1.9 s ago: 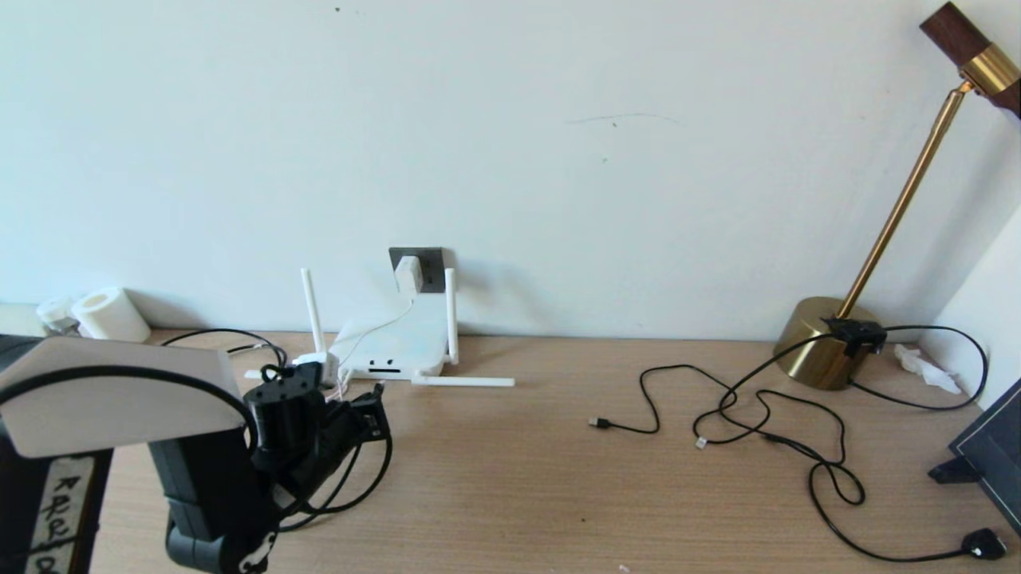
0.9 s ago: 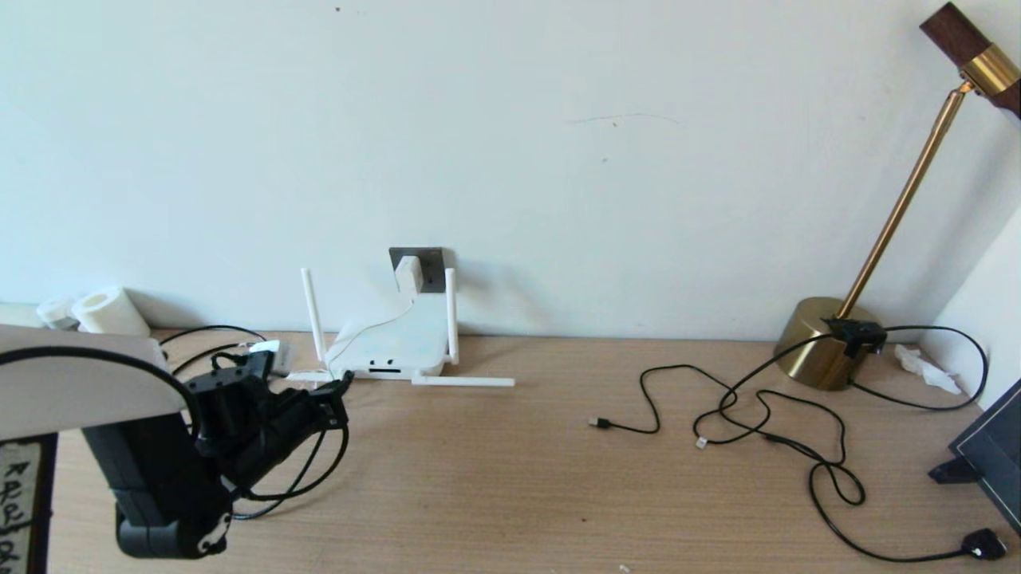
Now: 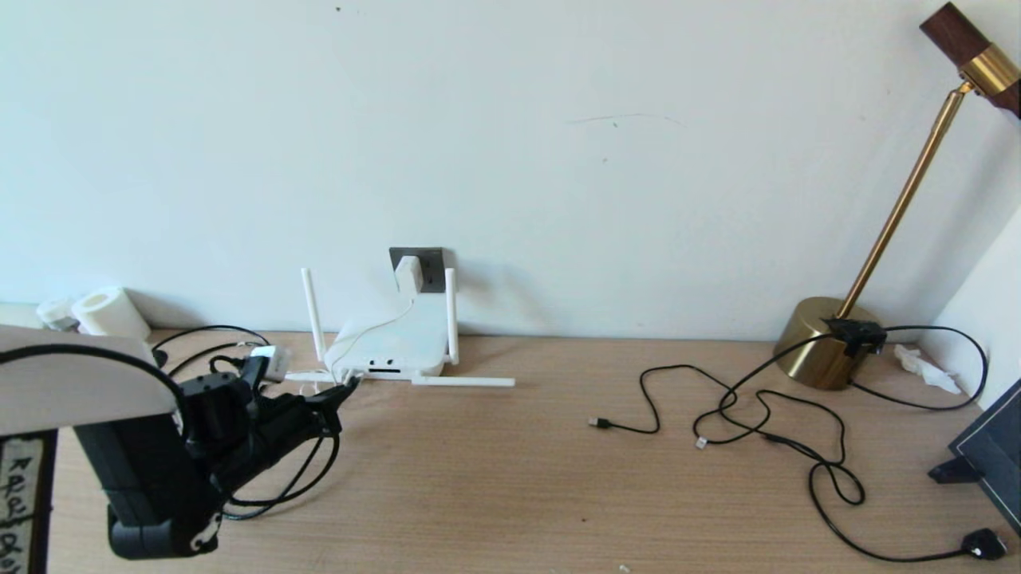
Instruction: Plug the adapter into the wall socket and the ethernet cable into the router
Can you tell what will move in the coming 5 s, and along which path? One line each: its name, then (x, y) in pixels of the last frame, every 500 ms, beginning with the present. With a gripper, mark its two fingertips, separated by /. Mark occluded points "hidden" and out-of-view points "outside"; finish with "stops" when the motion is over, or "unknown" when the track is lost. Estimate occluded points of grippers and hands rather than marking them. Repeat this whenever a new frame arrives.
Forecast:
robot's left gripper: (342, 393)/(344, 393) (351, 388)/(354, 388) (362, 383)/(365, 383) stops

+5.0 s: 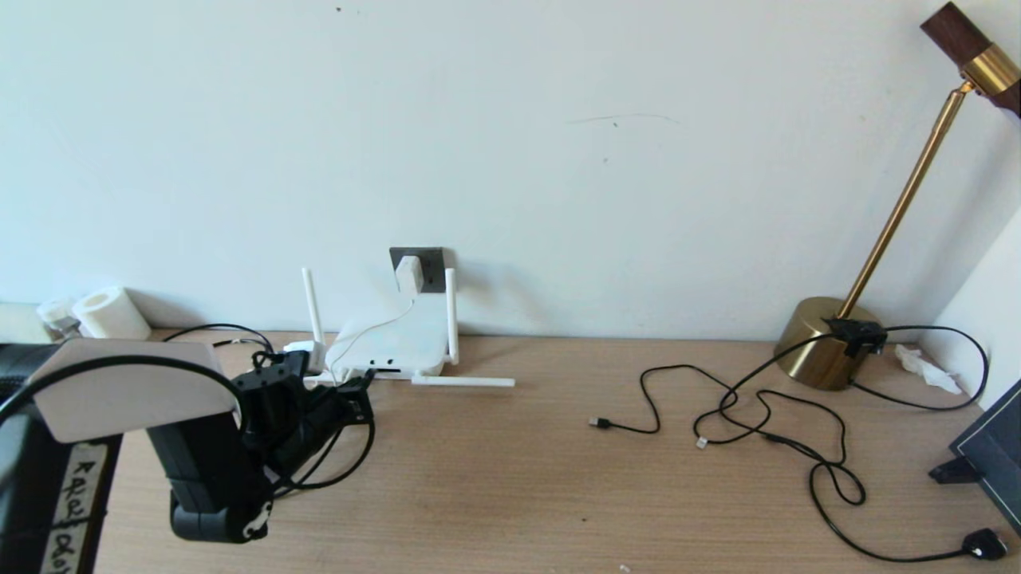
robot's left gripper: (359, 382)/(361, 382) (359, 375)/(361, 375) (360, 375)/(362, 375) (361, 379)/(363, 379) (362, 382)/(363, 382) (362, 382)/(364, 382) (352, 386)/(353, 386) (343, 388)/(358, 392) (349, 389)/(379, 426) (364, 370)/(392, 422) (357, 367)/(390, 422)

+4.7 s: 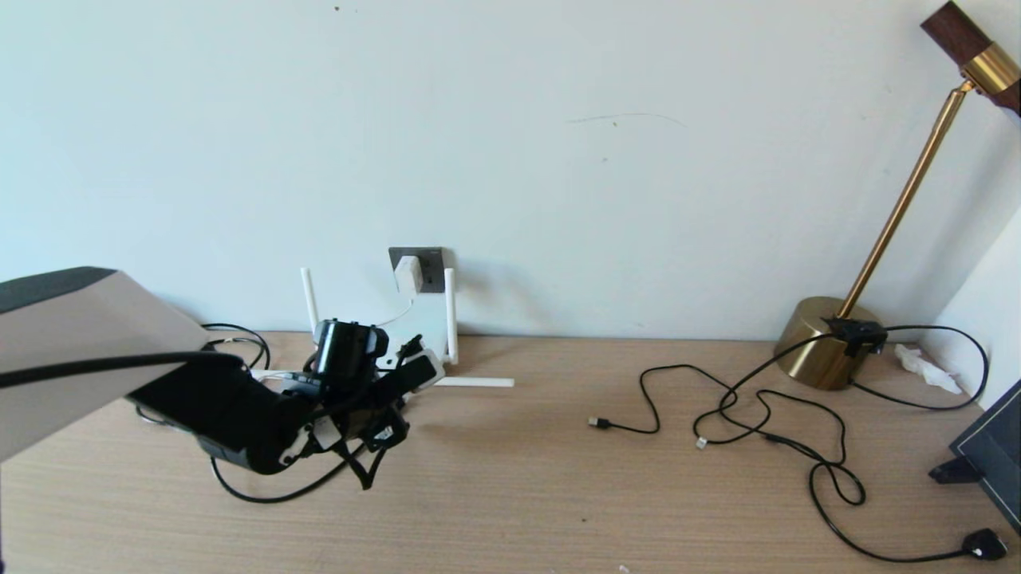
robot's left gripper: (366, 367)/(395, 421) (355, 369)/(388, 424) (355, 372)/(388, 427) (355, 372)/(388, 428) (352, 370)/(386, 423) (350, 369)/(386, 421) (354, 370)/(390, 422) (357, 370)/(393, 421) (359, 379)/(395, 431) (369, 396)/(386, 421) (383, 420)/(384, 422)

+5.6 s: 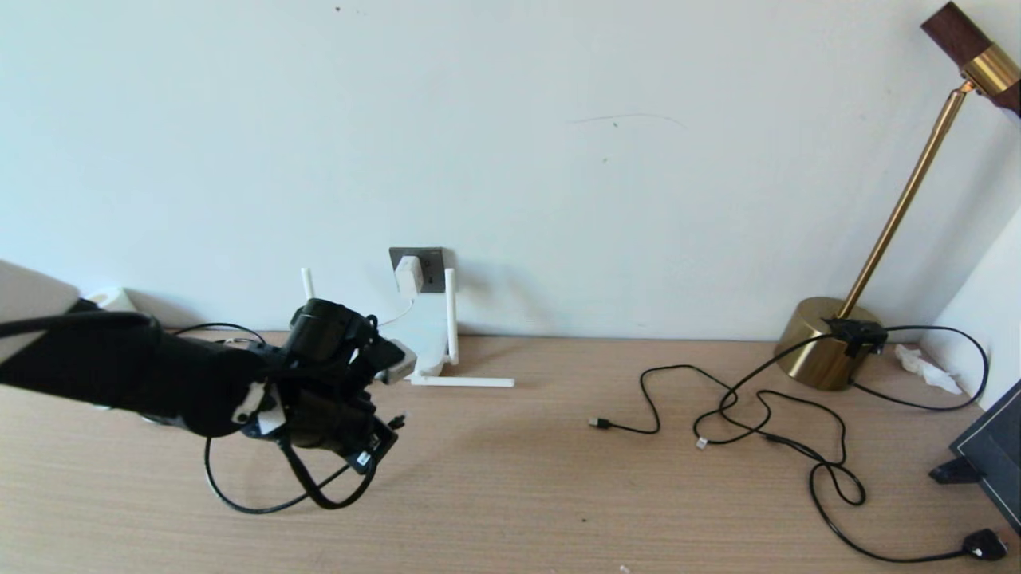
black ethernet cable: (249, 427) (236, 459) (244, 475) (264, 420) (278, 405) (313, 408) (346, 412) (370, 414) (382, 416) (390, 418) (395, 418)
robot's left gripper: (373, 431)/(374, 432) (369, 482)/(371, 482) (411, 430)/(413, 431) (475, 356)/(477, 359) (487, 320)/(489, 323) (577, 330)/(580, 333) (655, 342)/(657, 345) (685, 365)/(686, 369) (714, 377)/(715, 380) (725, 394)/(726, 397) (722, 404)/(724, 407)
robot's right gripper: outside outside outside outside outside (936, 423)/(915, 413) (798, 410)/(795, 396) (767, 409)/(766, 389) (767, 413)/(761, 387) (766, 414)/(761, 388) (767, 408)/(764, 396)

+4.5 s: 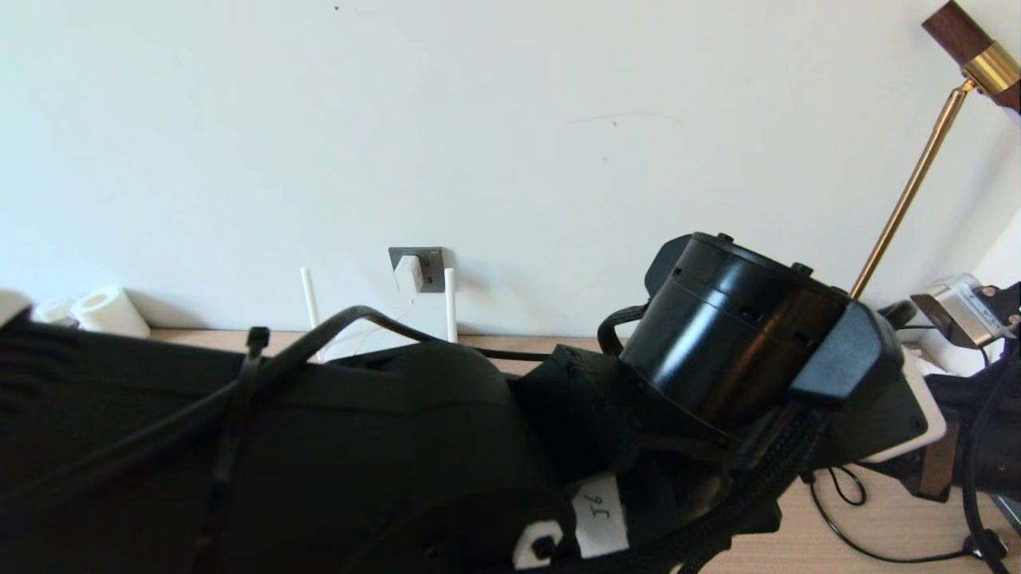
black ethernet cable: (391, 418) (395, 418) (399, 417) (399, 410) (399, 386) (400, 375) (404, 378) (405, 383) stops
robot's left gripper: (725, 394)/(726, 398) (722, 404)/(724, 407) (728, 400)/(730, 404) (701, 377)/(729, 454) (668, 278)/(697, 381) (678, 219)/(703, 324) (699, 234)/(724, 348) (719, 265)/(728, 390) (717, 244)/(727, 371) (713, 244)/(723, 369) (710, 249)/(719, 373)
robot's right gripper: (766, 414)/(761, 388) (767, 408)/(765, 396) (768, 405)/(768, 403) (768, 407)/(768, 406) (788, 283)/(785, 290) (763, 286)/(761, 294) (757, 301)/(755, 310) (750, 308)/(748, 317) (750, 320)/(748, 329) stops

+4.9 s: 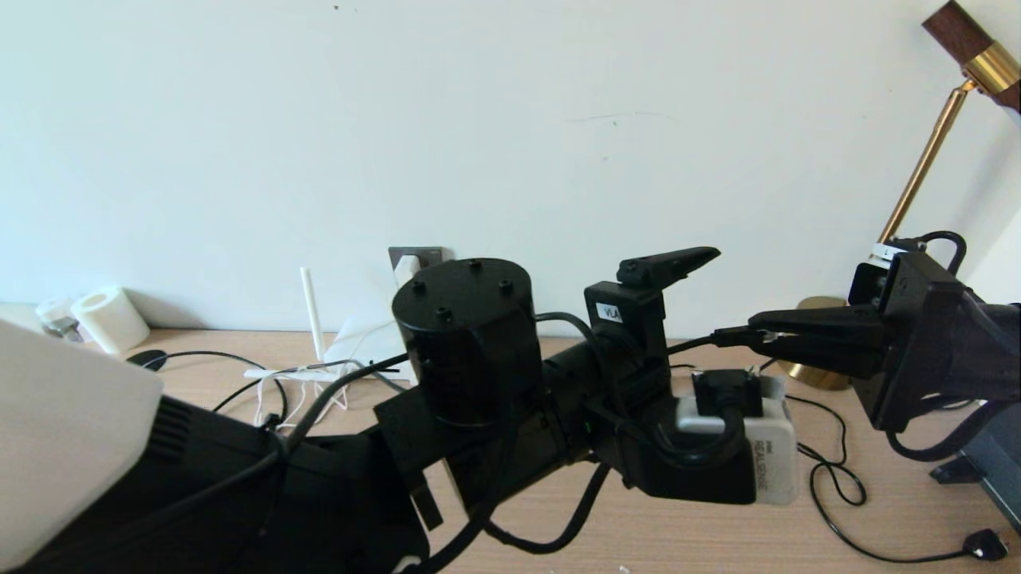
black ethernet cable: (405, 391) (405, 391) (405, 389) (398, 392) (378, 405) (358, 418) (303, 442) (262, 445) (250, 438) (246, 431) (243, 427)
robot's left gripper: (710, 246)/(720, 370) (712, 253)/(721, 376) (717, 279)/(722, 359) (728, 325)/(728, 331) (733, 328)/(734, 334) (661, 322)/(663, 328) (457, 298)/(461, 300) (347, 414)/(351, 414) (304, 431)/(308, 430) (299, 460)/(303, 459) (308, 478)/(312, 478)
robot's right gripper: (756, 320)/(754, 329) (752, 318)/(750, 327) (749, 321)/(747, 330) (747, 326)/(745, 335) (747, 323)/(742, 351) (776, 277)/(759, 359) (851, 369)/(845, 393) outside outside outside outside

